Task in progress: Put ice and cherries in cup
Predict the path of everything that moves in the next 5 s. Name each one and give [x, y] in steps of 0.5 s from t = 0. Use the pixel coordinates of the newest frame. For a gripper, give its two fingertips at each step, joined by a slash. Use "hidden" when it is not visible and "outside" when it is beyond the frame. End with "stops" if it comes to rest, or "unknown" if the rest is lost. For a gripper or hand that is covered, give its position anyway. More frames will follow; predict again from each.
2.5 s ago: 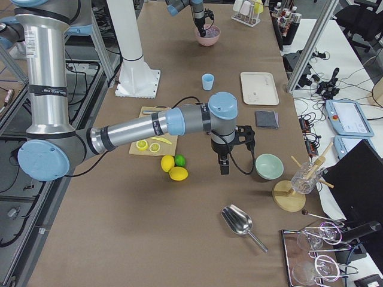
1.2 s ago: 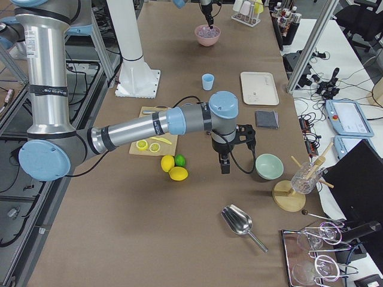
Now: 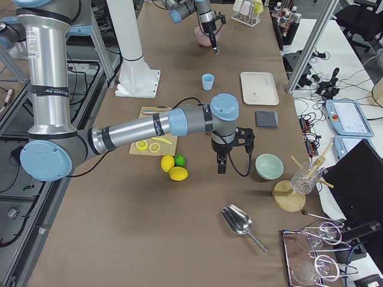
clear ice cube: [217, 53] [213, 60] [208, 68] [206, 74] [206, 76] hidden hidden hidden hidden hidden hidden
robot's left gripper: [214, 58]/[214, 59] [211, 68]/[211, 70] [207, 73]/[207, 75] [206, 74]/[205, 76] [207, 72]/[208, 76] [218, 63]/[218, 69] [232, 44]/[230, 51] [234, 35]/[232, 41] stops
robot's right gripper: [222, 152]/[221, 171] [222, 151]/[221, 170] [222, 151]/[221, 170] [220, 152]/[220, 171] [220, 152]/[220, 171] [225, 138]/[226, 156] [224, 123]/[226, 138] [220, 120]/[220, 134] [216, 124]/[216, 137] [215, 125]/[215, 137] [214, 127]/[214, 137]

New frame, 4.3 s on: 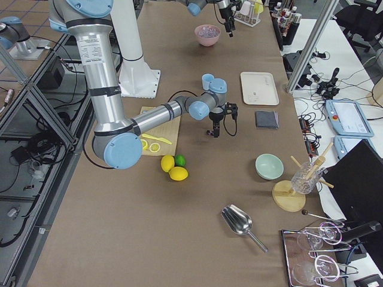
dark red cherries: [211, 133] [211, 133] [211, 133] [213, 116] [215, 95] [216, 80] [213, 78] [209, 76] hidden hidden hidden
robot's left gripper: [234, 32]/[231, 38] [234, 32]/[231, 39] [234, 33]/[231, 39] [233, 33]/[231, 39] [236, 27]/[233, 33] [234, 19]/[232, 26] [232, 14]/[230, 21] [232, 13]/[230, 20] [232, 13]/[230, 20] [230, 7]/[228, 14] outside/[225, 4]
robot's right gripper: [215, 125]/[216, 138] [214, 126]/[214, 137] [214, 130]/[214, 134] [216, 126]/[216, 127] [223, 93]/[223, 93] [220, 72]/[220, 72] [215, 70]/[215, 70] [212, 74]/[212, 74] [209, 73]/[211, 79] [216, 75]/[217, 86] [223, 106]/[226, 120]

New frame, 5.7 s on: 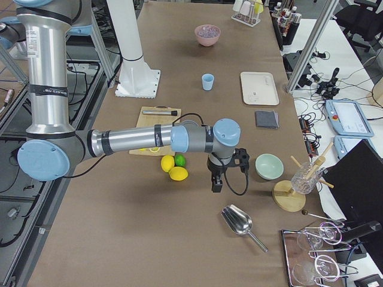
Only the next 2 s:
robot's right gripper: [213, 169]/[215, 188] [206, 185]/[207, 206] [205, 188]/[204, 210] stops

